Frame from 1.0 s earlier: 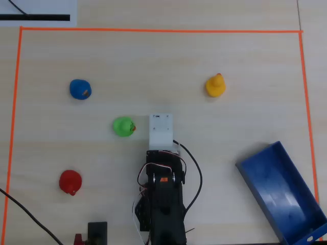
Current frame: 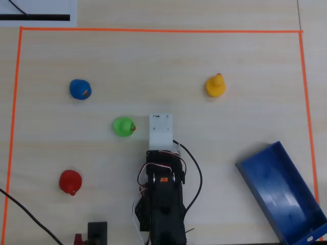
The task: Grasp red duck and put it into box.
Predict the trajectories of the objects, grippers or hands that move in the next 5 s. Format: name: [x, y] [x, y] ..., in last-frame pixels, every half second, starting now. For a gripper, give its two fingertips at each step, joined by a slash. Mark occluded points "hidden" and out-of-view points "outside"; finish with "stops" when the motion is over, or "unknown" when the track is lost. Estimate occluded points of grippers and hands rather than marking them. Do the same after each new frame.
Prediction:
gripper: [162, 152]/[161, 152] [162, 152]/[161, 152] [162, 152]/[161, 152] [162, 152]/[161, 152] [162, 152]/[161, 152] [149, 150]/[140, 152] [88, 178]/[70, 187] [65, 176]/[46, 185] [89, 178]/[70, 186] [93, 176]/[73, 183] [93, 180]/[78, 185]

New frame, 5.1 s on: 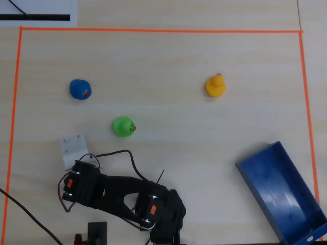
red duck: hidden hidden [127, 109] hidden [273, 172] hidden hidden [288, 183] stops
gripper: [93, 180]/[83, 183] [105, 176]/[101, 177] [158, 96]/[153, 95] [270, 143]/[267, 140] [274, 179]/[272, 176] [273, 178]/[272, 174] [285, 174]/[278, 151] [219, 108]/[219, 108] [160, 151]/[160, 151] [159, 153]/[159, 153] [160, 152]/[157, 153]

